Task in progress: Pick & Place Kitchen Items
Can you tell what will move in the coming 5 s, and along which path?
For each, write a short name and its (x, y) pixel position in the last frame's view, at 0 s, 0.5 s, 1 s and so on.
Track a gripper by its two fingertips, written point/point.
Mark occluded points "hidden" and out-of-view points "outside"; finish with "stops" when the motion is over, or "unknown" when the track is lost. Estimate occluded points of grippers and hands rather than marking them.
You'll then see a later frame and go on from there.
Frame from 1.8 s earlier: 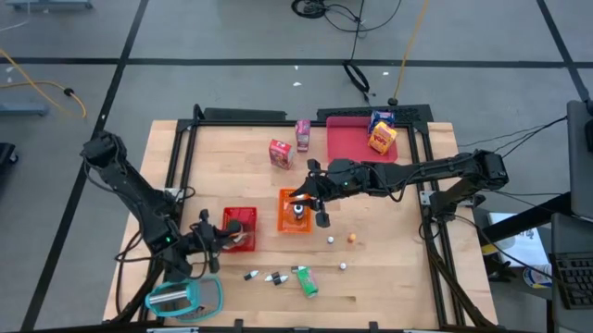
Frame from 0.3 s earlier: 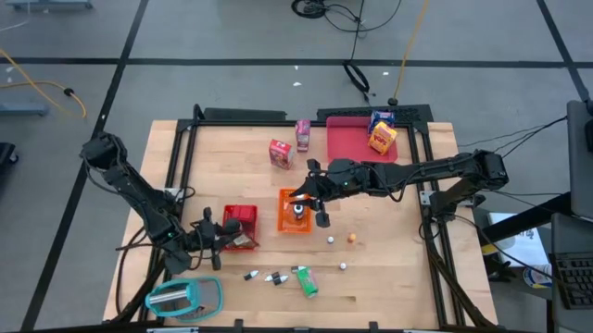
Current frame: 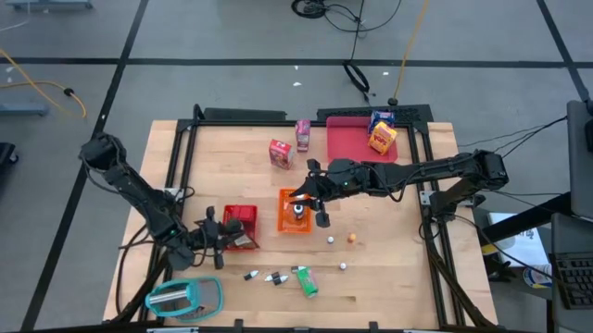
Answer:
robot's right gripper: (291, 202)/(290, 197) (291, 203)/(290, 197) (292, 204)/(292, 198) (292, 203)/(292, 198) (293, 204)/(293, 199) (311, 233)/(310, 228) (333, 248)/(332, 243) (332, 242)/(331, 233) stops

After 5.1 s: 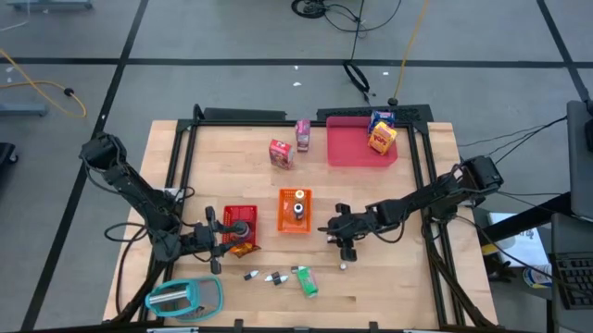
small dark bottle with white cap: (330, 240) (329, 235) (319, 226) (309, 217) (303, 213) (301, 215) (299, 222) stops
robot's left gripper: (244, 230)/(245, 240) (244, 230)/(245, 240) (244, 230)/(245, 240) (245, 228)/(246, 237) (245, 227)/(247, 236) (248, 221)/(250, 230) (251, 206)/(255, 214) stops
robot's right gripper: (328, 242)/(328, 235) (327, 238)/(326, 234) (318, 214)/(318, 211) (308, 216)/(308, 213) (301, 216)/(301, 213) (299, 218)/(299, 214) (298, 219)/(297, 211) (310, 220)/(309, 212) (339, 239)/(337, 231) (353, 242)/(353, 233) (353, 241)/(353, 235)

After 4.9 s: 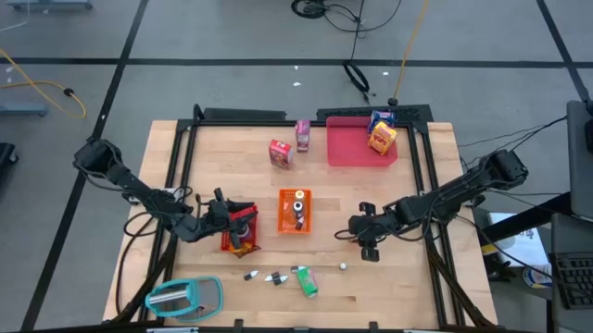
small red bottle with orange cap: (351, 238) (353, 239) (338, 230) (324, 221) (312, 213) (306, 213) (303, 214) (298, 220) stops
robot's right gripper: (353, 242)/(353, 235) (352, 239)/(352, 238) (343, 235)/(343, 235) (324, 219)/(324, 219) (313, 215)/(313, 215) (306, 213)/(306, 213) (306, 214)/(306, 211) (306, 215)/(306, 210) (319, 230)/(318, 225) (337, 261)/(335, 254) (343, 266)/(341, 257)

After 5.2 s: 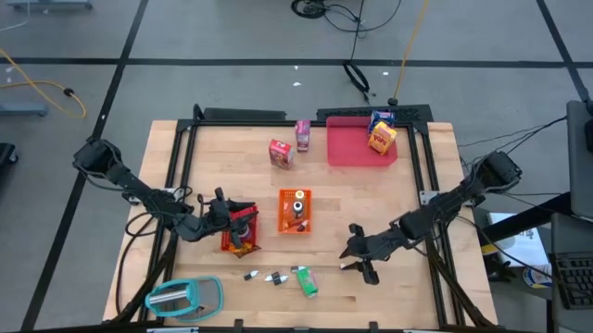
small bottle with silver cap: (343, 266) (343, 266) (337, 260) (324, 245) (312, 229) (305, 212) stops
robot's left gripper: (256, 204)/(259, 212) (256, 204)/(259, 212) (256, 204)/(259, 212) (256, 204)/(259, 212) (255, 204)/(259, 212) (255, 204)/(259, 211) (255, 204)/(259, 212) (255, 204)/(259, 212) (259, 213)/(261, 222) stops
robot's right gripper: (343, 269)/(340, 259) (341, 270)/(339, 261) (341, 268)/(340, 265) (330, 258)/(329, 256) (310, 230)/(310, 227) (304, 214)/(304, 211) (302, 213)/(302, 207) (303, 224)/(301, 216) (318, 267)/(313, 257) (322, 285)/(318, 273) (317, 300)/(313, 288)

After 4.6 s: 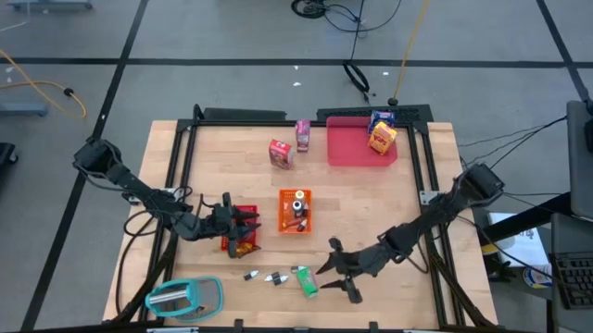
green carton: (308, 282) (306, 282) (304, 283) (303, 283) (306, 283) (308, 283) (309, 284) (312, 284) (313, 284) (317, 278) (322, 271)
robot's left gripper: (260, 216)/(261, 224) (260, 216)/(261, 224) (261, 228)/(261, 237) (271, 249)/(269, 258) (294, 267)/(292, 277) (303, 273)/(301, 282) stops
robot's right gripper: (321, 288)/(317, 275) (315, 301)/(311, 289) (314, 295)/(311, 283) (315, 296)/(312, 283) (320, 304)/(317, 292) (321, 303)/(318, 290) (322, 292)/(320, 280) (319, 282)/(318, 269) (316, 281)/(315, 273) (316, 277)/(316, 277) (328, 268)/(328, 268)

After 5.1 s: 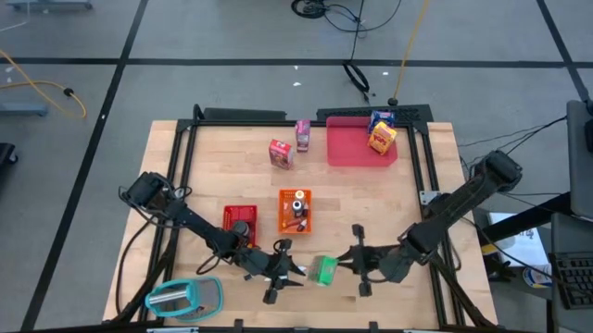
green carton: (322, 270) (340, 215) (359, 183) (377, 156) (386, 150) (386, 147) stops
robot's left gripper: (305, 276)/(303, 285) (305, 276)/(303, 285) (305, 276)/(303, 285) (305, 277)/(302, 286) (305, 277)/(302, 286) (305, 276)/(302, 286) (305, 276)/(302, 286) (305, 276)/(302, 286) (305, 276)/(303, 285) (305, 276)/(303, 286) (300, 264)/(300, 272)
robot's right gripper: (332, 263)/(332, 263) (349, 215)/(349, 215) (369, 171)/(369, 171) (386, 157)/(386, 157) (396, 152)/(396, 152) (396, 149)/(396, 149) (391, 151)/(393, 150) (386, 151)/(393, 149) (370, 159)/(375, 155) (354, 209)/(354, 202) (353, 223)/(353, 216)

